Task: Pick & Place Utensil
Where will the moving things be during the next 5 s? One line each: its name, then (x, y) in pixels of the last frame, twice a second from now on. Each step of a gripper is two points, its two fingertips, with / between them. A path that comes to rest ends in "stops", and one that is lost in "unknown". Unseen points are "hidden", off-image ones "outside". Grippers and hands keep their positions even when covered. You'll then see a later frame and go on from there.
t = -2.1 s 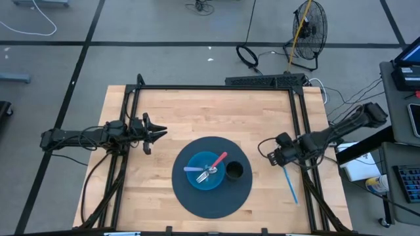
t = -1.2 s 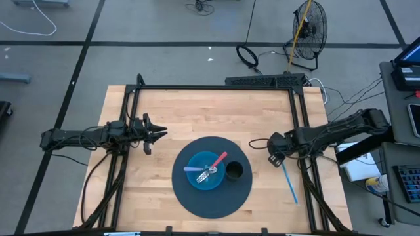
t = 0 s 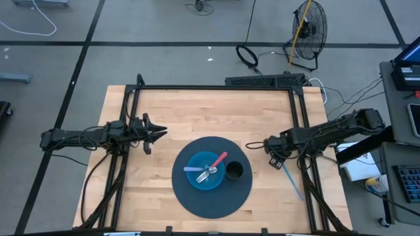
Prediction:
blue straw: (290, 177) (280, 172) (276, 170) (276, 170) (276, 169) (280, 167) (282, 163) (278, 155) (266, 146) (259, 134) (253, 132)
robot's right gripper: (281, 160)/(283, 157) (264, 155)/(265, 154) (259, 152)/(260, 150) (259, 156)/(262, 151) (264, 155)/(266, 151) (270, 150)/(270, 149) (270, 145)/(270, 145) (264, 140)/(264, 140) (253, 133)/(253, 133) (250, 124)/(250, 124) (247, 118)/(247, 118)

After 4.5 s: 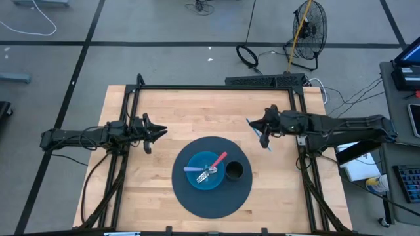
blue straw: (259, 134) (253, 132) (249, 131) (247, 146) (240, 161) (239, 167) (241, 172) (243, 169) (239, 171) (238, 175) (236, 167)
black cup: (234, 170) (234, 170) (234, 170) (234, 170) (234, 170) (234, 170) (234, 170) (234, 170) (234, 170) (244, 177) (237, 168)
robot's right gripper: (250, 124)/(250, 124) (247, 118)/(247, 118) (247, 122)/(247, 122) (251, 136)/(251, 136) (242, 154)/(242, 154) (234, 168)/(234, 168) (239, 171)/(239, 171) (245, 166)/(245, 166) (238, 171)/(238, 171) (236, 171)/(236, 171) (236, 165)/(236, 165)

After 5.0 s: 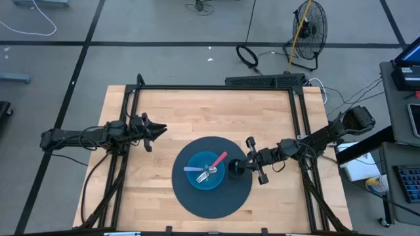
blue straw: (236, 167) (236, 167) (235, 165) (232, 161) (227, 158) stops
robot's right gripper: (236, 165)/(236, 165) (236, 166)/(235, 164) (235, 164)/(234, 159) (232, 158)/(231, 150) (232, 158)/(231, 149) (246, 146)/(246, 136) (253, 142)/(253, 132) (252, 136)/(252, 128) (256, 136)/(256, 130) (260, 138)/(260, 130) (265, 137)/(266, 129)

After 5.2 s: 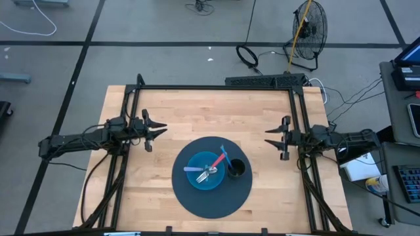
robot's left gripper: (167, 125)/(167, 129) (167, 125)/(167, 129) (167, 125)/(167, 129) (167, 126)/(168, 130) (168, 130)/(168, 134) (167, 131)/(167, 135) (163, 137)/(163, 141) (163, 140)/(163, 144) stops
robot's right gripper: (266, 138)/(266, 131) (267, 140)/(267, 133) (265, 142)/(265, 135) (264, 148)/(263, 140) stops

